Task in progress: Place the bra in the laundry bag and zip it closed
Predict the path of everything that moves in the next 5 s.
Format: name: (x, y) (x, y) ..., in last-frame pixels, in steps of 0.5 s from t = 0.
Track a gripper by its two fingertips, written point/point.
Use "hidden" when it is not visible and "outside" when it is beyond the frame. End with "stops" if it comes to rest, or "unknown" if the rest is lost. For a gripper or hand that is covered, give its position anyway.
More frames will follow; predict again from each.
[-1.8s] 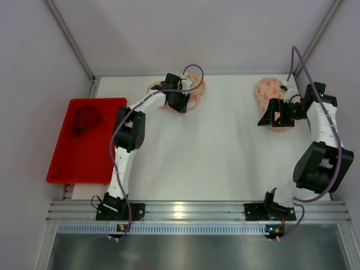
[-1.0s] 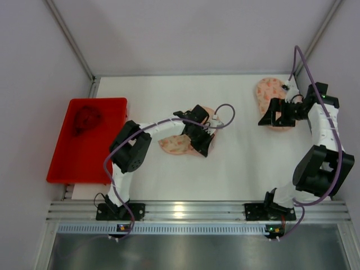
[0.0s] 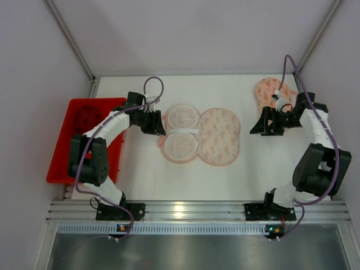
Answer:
dark red bra: (87, 119) (87, 119) (87, 119) (87, 119) hidden (103, 114) (116, 109) (151, 106) (171, 99) (174, 92) (181, 100)
robot's left gripper: (160, 134)/(165, 134) (138, 110)/(150, 111) (93, 105)/(107, 103) (87, 111)/(101, 110) (94, 122)/(94, 122) (88, 103)/(88, 103) (110, 77)/(110, 77) (157, 76)/(157, 76) (167, 60)/(167, 60) (175, 45)/(175, 45) (179, 64)/(179, 64)
robot's right gripper: (250, 133)/(260, 134) (227, 136)/(236, 135) (222, 143)/(232, 140) (225, 136)/(237, 131) (224, 130)/(236, 125) (223, 127)/(234, 123) (220, 118)/(230, 116) (222, 112)/(232, 109) (230, 103)/(241, 101) stops

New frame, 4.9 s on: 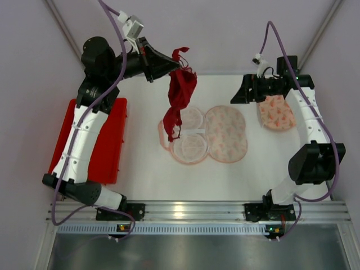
dark red bra: (179, 97) (189, 123) (192, 126) (192, 126) (192, 126) (192, 126) (191, 125) (187, 123) (185, 127) (184, 129) (185, 131)
robot's left gripper: (179, 62)/(179, 62) (196, 84)/(196, 84) (166, 95)/(168, 91) (160, 92)/(166, 93) (156, 120)/(163, 120) (156, 126)/(163, 126) (155, 129)/(163, 128) (155, 130)/(163, 129) (153, 130)/(161, 129) (153, 134)/(160, 133) (157, 148)/(161, 148)
robot's right gripper: (231, 102)/(242, 101) (230, 108)/(240, 107) (228, 113)/(238, 114) (221, 134)/(228, 133) (211, 142)/(217, 141) (211, 144)/(212, 144) (212, 133)/(212, 133) (187, 138)/(187, 138) (187, 137)/(192, 133) (214, 146)/(220, 145) (214, 157)/(219, 155)

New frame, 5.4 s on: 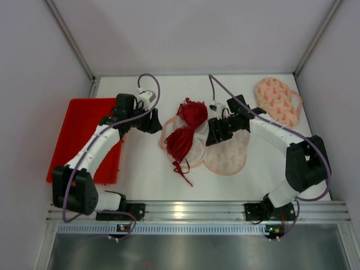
robot's left gripper: (154, 125)/(162, 128) (176, 145)/(177, 155) (180, 158)/(180, 169) (178, 165)/(178, 167) (187, 166)/(187, 166) (188, 167)/(185, 172) (175, 131)/(179, 145) (164, 142)/(173, 149) (165, 145)/(173, 149) (170, 147)/(177, 149) (176, 151)/(177, 152)
robot's right gripper: (207, 145)/(213, 142) (202, 121)/(209, 121) (199, 116)/(207, 117) (199, 116)/(205, 117) (199, 116)/(204, 117) (202, 115)/(206, 116) (202, 113)/(207, 113) (205, 116)/(205, 116) (203, 112)/(203, 112) (201, 116)/(201, 116) (201, 116)/(201, 116)

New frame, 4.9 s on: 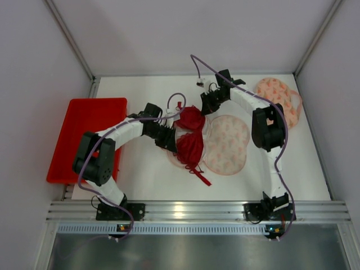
robot's left gripper: (175, 151)/(177, 152) (175, 135)/(175, 135) (174, 146)/(176, 149) (167, 138)/(172, 144) (165, 136)/(169, 146) (199, 176)/(194, 185) (198, 179)/(197, 180) (186, 187)/(186, 187) (189, 150)/(189, 151) (194, 131)/(194, 131) (192, 123)/(193, 127)
robot's right gripper: (201, 116)/(201, 116) (201, 118)/(201, 118) (200, 120)/(200, 120) (197, 120)/(199, 118) (195, 110)/(203, 101) (218, 121)/(229, 116) (224, 130)/(235, 126) (224, 130)/(234, 126) (224, 131)/(234, 128) (224, 134)/(234, 130) (221, 143)/(230, 141)

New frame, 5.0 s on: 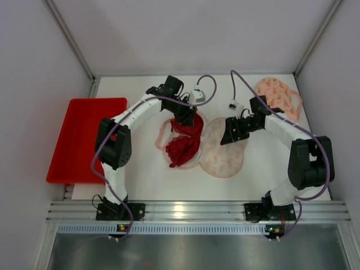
robot's left gripper: (191, 121)/(193, 126) (162, 112)/(167, 113) (158, 142)/(162, 142) (158, 144)/(163, 144) (159, 143)/(163, 144) (160, 144)/(165, 144) (160, 144)/(165, 144) (160, 144)/(165, 144) (160, 144)/(165, 145) (160, 147)/(164, 148) (160, 147)/(164, 148)
robot's right gripper: (221, 144)/(229, 141) (212, 157)/(219, 153) (221, 153)/(226, 149) (199, 125)/(205, 122) (185, 139)/(190, 138) (186, 145)/(190, 145) (186, 149)/(189, 148) (187, 141)/(187, 141) (192, 128)/(192, 128) (198, 126)/(198, 126) (201, 119)/(201, 119)

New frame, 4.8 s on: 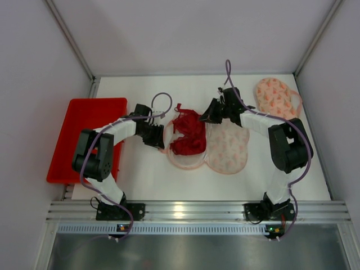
robot's left gripper: (160, 147)/(164, 148) (162, 144)/(166, 145) (187, 147)/(188, 149) (190, 159)/(190, 159) (195, 154)/(197, 155) (190, 103)/(194, 106) (175, 102)/(180, 102) (174, 104)/(180, 104) (177, 107)/(181, 107) (178, 106)/(178, 106) (179, 101)/(179, 101)
robot's right gripper: (200, 120)/(200, 120) (198, 124)/(199, 124) (198, 126)/(198, 126) (197, 129)/(200, 130) (195, 120)/(205, 123) (205, 101)/(217, 104) (206, 114)/(218, 117) (210, 116)/(222, 120) (214, 115)/(225, 119) stops

